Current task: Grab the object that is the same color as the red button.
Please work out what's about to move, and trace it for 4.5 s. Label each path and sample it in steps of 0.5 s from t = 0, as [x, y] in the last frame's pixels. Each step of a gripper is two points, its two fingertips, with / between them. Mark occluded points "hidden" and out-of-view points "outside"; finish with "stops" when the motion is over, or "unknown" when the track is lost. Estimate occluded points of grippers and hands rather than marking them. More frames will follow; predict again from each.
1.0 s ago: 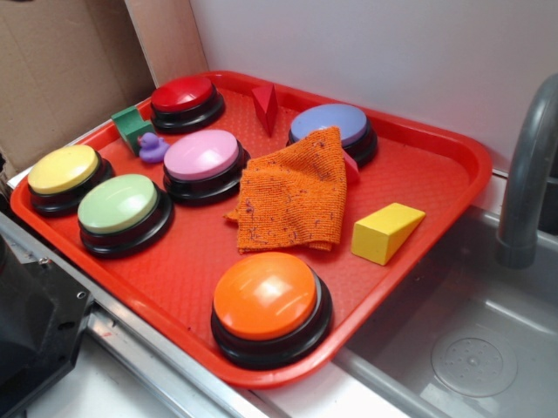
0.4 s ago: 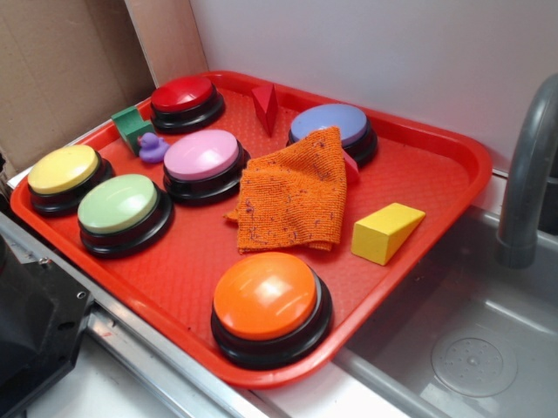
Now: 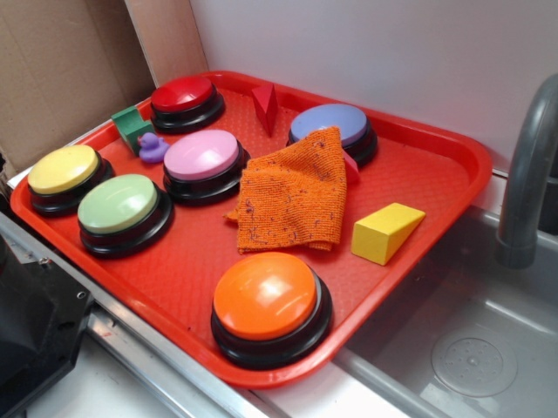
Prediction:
red triangular block: [265, 107] [265, 107] [265, 107] [265, 107] [265, 107] [265, 107] [266, 109] [249, 96] [206, 9] hidden
robot's right gripper: outside outside [145, 40]/[204, 31] [203, 72]/[258, 66] [231, 98]/[283, 89] [248, 115]/[298, 107] [264, 118]/[294, 112] [245, 107]/[270, 105] [201, 20]/[227, 17] outside

